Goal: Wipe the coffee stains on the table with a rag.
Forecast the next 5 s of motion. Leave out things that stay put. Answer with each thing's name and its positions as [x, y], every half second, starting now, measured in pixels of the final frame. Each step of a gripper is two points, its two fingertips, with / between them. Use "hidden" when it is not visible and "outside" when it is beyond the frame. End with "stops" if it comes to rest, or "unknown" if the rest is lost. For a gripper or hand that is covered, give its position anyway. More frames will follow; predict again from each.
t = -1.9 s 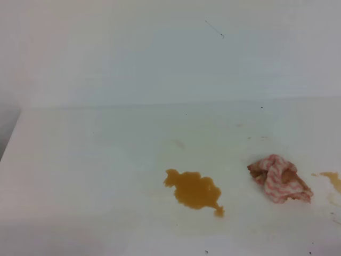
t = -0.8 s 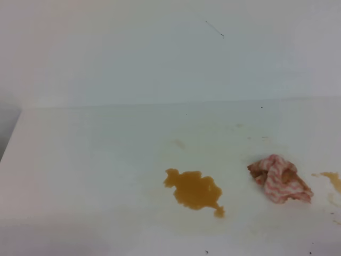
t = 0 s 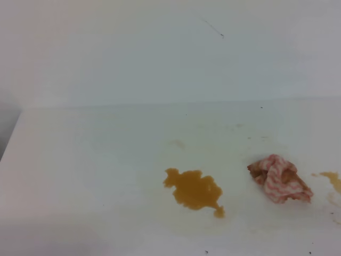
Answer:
pink and white striped rag: [280, 179] [280, 179] [280, 179] [280, 179] [280, 179] [280, 179] [280, 179] [272, 181] [223, 180] [175, 180] [157, 182]
black robot gripper: outside outside outside outside [337, 133]/[340, 145] [295, 137]/[300, 146] [273, 151]/[278, 164] [255, 163]/[260, 181] [212, 161]/[217, 177] [168, 159]/[173, 174] [147, 164]/[155, 177]

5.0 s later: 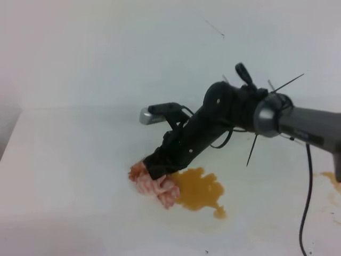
pink and white striped rag: [155, 183] [190, 171] [182, 172] [181, 194] [222, 181] [207, 204] [180, 206] [216, 164] [288, 154] [295, 175] [276, 182]
black robot gripper: [145, 164]/[153, 178] [177, 158]/[191, 170] [179, 158]/[186, 169] [183, 189]/[189, 198] [226, 172]/[232, 186] [209, 200]/[216, 212] [179, 201]/[189, 211] [213, 143]/[227, 155] [283, 132]/[294, 145] [293, 147]/[304, 162] [285, 144]/[290, 152]

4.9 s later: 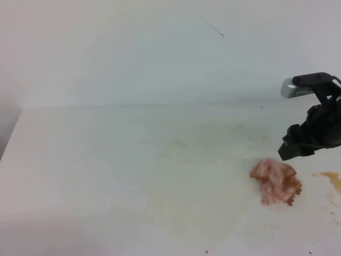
black robot gripper: [279, 151]/[283, 159] [312, 114]/[317, 123] outside outside outside outside outside outside outside outside outside

